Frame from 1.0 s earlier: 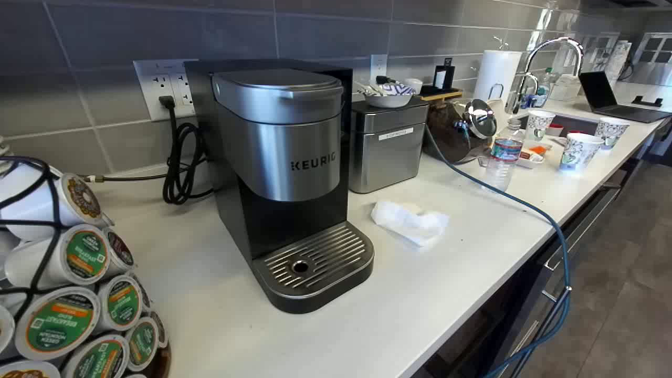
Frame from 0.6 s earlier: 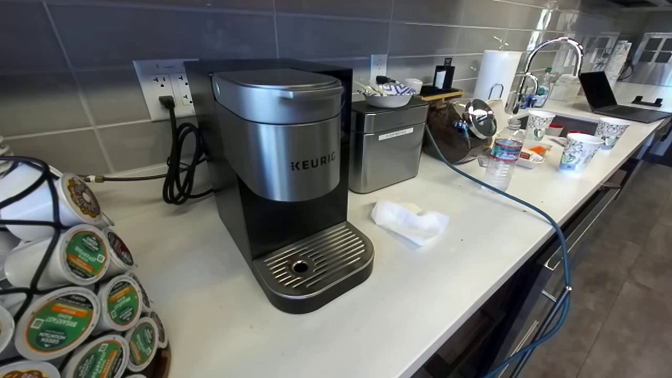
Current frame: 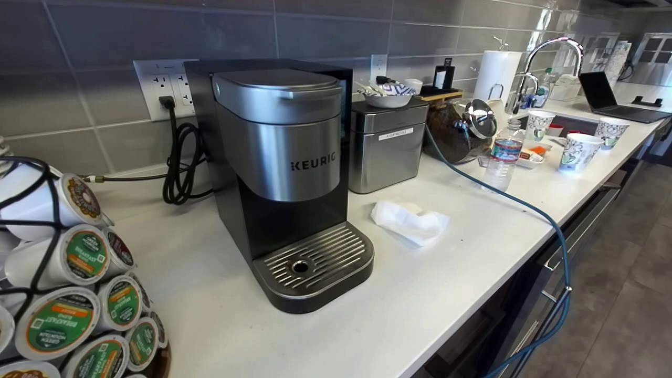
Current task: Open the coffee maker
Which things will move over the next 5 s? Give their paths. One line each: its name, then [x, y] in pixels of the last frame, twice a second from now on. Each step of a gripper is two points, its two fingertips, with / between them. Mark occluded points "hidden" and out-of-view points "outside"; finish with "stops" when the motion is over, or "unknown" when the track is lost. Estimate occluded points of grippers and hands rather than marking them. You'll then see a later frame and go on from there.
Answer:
black two-finger gripper: outside outside [566, 87]/[671, 128] [512, 61]/[600, 111] [453, 43]/[524, 110] [392, 26]/[447, 113] [368, 14]/[407, 110] [345, 0]/[369, 106] [329, 1]/[347, 106] [325, 3]/[341, 107] [313, 2]/[326, 98]

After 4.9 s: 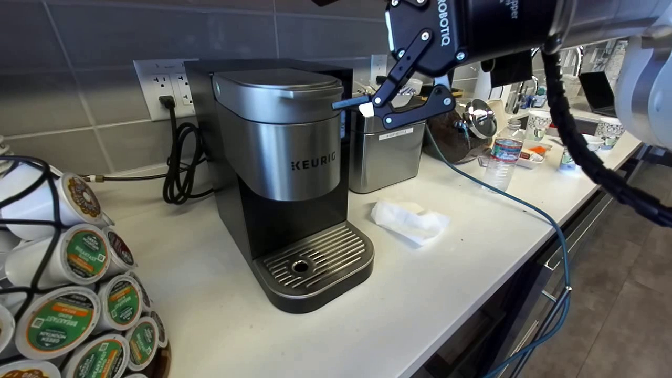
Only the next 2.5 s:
silver coffee maker lid: [279, 94] [277, 83] [275, 71] [262, 49] [257, 42] [257, 42]
black two-finger gripper: [318, 2]/[333, 106] [298, 1]/[307, 75] [277, 0]/[280, 43] outside outside outside

